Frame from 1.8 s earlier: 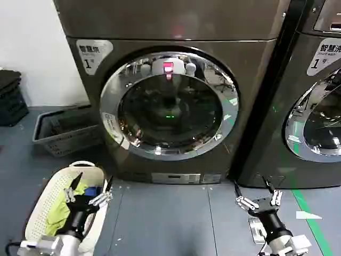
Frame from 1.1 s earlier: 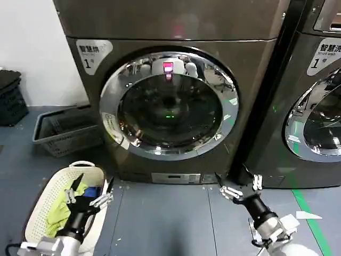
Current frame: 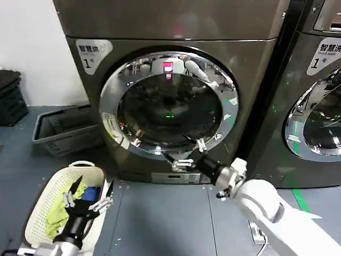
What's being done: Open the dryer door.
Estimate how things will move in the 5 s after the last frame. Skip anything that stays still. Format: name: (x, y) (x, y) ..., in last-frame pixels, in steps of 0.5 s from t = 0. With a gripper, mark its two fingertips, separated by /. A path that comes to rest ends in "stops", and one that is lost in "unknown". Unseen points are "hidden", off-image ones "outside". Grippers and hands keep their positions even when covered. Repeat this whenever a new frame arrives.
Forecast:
round chrome and glass dryer door: (169, 106) (169, 106) (169, 106) (169, 106) (169, 106) (169, 106) (169, 106) (167, 108) (166, 115) (167, 125) (171, 136)
left gripper: (82, 175)/(113, 180) (83, 175)/(114, 180) (83, 175)/(114, 180) (83, 175)/(114, 180) (82, 175)/(114, 180) (82, 175)/(113, 180) (81, 175)/(113, 180) (61, 174)/(93, 176) (46, 168)/(77, 171) (44, 154)/(74, 160) (67, 141)/(91, 156)
right gripper: (161, 152)/(182, 134) (142, 143)/(161, 124) (134, 140)/(152, 122) (125, 138)/(143, 120) (116, 137)/(134, 119) (108, 138)/(125, 119) (99, 139)/(116, 119) (94, 148)/(112, 127) (96, 168)/(114, 143) (107, 200)/(119, 165) (122, 227)/(132, 184)

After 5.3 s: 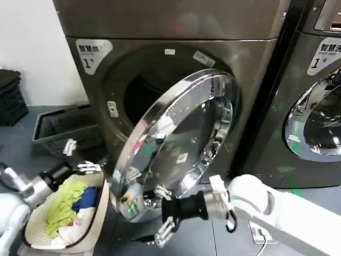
round chrome and glass dryer door: (174, 142) (178, 149) (182, 153) (204, 166) (245, 172) (273, 169) (297, 164) (304, 147) (301, 137) stops
left gripper: (90, 135)/(108, 157) (131, 141)/(144, 173) (163, 142)/(168, 178) (185, 142)/(192, 180) (209, 145)/(218, 179) (228, 145)/(239, 184) (247, 146)/(259, 185) (263, 142)/(277, 171) (268, 138)/(283, 166) (269, 140)/(284, 168) (231, 148)/(247, 174)
right gripper: (131, 240)/(142, 194) (156, 235)/(161, 194) (191, 212)/(207, 181) (262, 197)/(289, 182) outside outside outside outside outside outside outside

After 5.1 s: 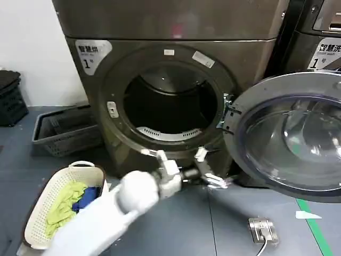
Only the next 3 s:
left gripper: (221, 149)/(238, 176) (139, 151)/(159, 165) (92, 172)/(107, 170) (64, 200)/(80, 189) (46, 213)/(66, 196) (39, 217)/(60, 198) (37, 220)/(58, 200)

